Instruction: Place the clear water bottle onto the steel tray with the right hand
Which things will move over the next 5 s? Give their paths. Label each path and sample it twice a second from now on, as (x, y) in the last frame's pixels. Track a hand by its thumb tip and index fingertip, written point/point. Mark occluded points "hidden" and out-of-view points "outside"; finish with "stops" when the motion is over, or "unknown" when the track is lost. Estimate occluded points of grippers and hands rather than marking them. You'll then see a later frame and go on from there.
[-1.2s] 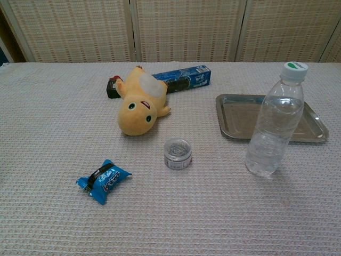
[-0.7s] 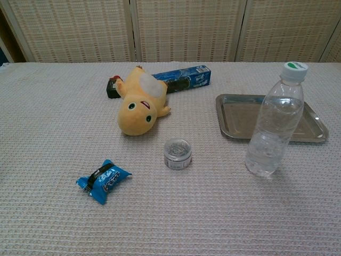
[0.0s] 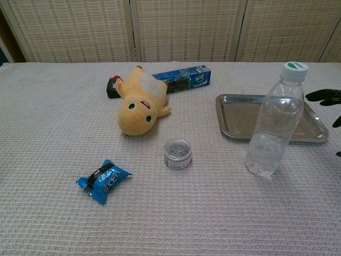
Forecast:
clear water bottle: (275, 125) (274, 125) (264, 120) (287, 87) (297, 64) (286, 67) (298, 66) (304, 69) (296, 62) (295, 48) (303, 68)
right robot hand: (336, 154)/(306, 97) (279, 147)/(256, 96) (266, 143)/(250, 113) (286, 111)/(274, 81) (295, 89)/(284, 57) (282, 92)/(269, 66) (296, 88)/(285, 57) (304, 94)/(292, 57) (292, 88)/(279, 58) (291, 68)/(279, 40) (298, 91)/(288, 67)

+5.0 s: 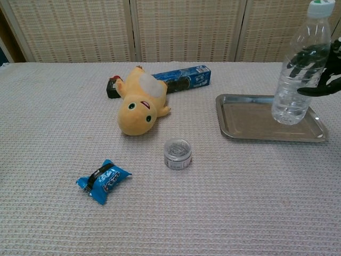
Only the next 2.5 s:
clear water bottle: (303, 68) (307, 34) (299, 50) (290, 77) (297, 85) (313, 90)
right robot hand: (298, 91)/(288, 67) (304, 52)/(294, 23) (296, 67)/(288, 42) (287, 94)/(279, 72) (297, 101)/(286, 68) (320, 99)/(311, 52)

